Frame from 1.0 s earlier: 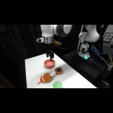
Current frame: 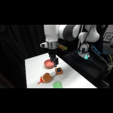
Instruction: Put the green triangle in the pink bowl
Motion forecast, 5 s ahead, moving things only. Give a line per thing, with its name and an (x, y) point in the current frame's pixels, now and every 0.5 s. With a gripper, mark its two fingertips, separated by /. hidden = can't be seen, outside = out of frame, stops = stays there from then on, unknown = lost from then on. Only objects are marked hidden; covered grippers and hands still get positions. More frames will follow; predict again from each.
green soft triangle: (58, 86) (58, 86) (58, 86) (58, 86) (58, 86) (58, 86) (58, 86) (58, 87) (58, 88) (57, 86) (58, 83)
gripper: (52, 61)/(55, 66) (54, 66)/(57, 72) (54, 71)/(57, 78) (54, 76)/(58, 84) (55, 79)/(58, 88) (56, 80)/(58, 89) (57, 81)/(59, 90) (58, 83)/(59, 89) (58, 86)/(58, 88) (58, 86)/(58, 89) (58, 81)/(59, 84)

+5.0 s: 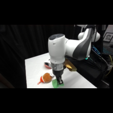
green soft triangle: (58, 83) (56, 75) (50, 66) (49, 62) (48, 57) (48, 56) (49, 58) (49, 59) (49, 61) (49, 62) (50, 63)
gripper: (58, 81)/(59, 84) (57, 74)/(57, 76) (51, 65)/(51, 67) (49, 59)/(49, 60) (48, 56)/(48, 57) (48, 54)/(48, 55) (49, 56)/(49, 57) (50, 58)/(50, 59) (50, 61)/(50, 62) (50, 61)/(49, 63) (49, 60)/(49, 63)

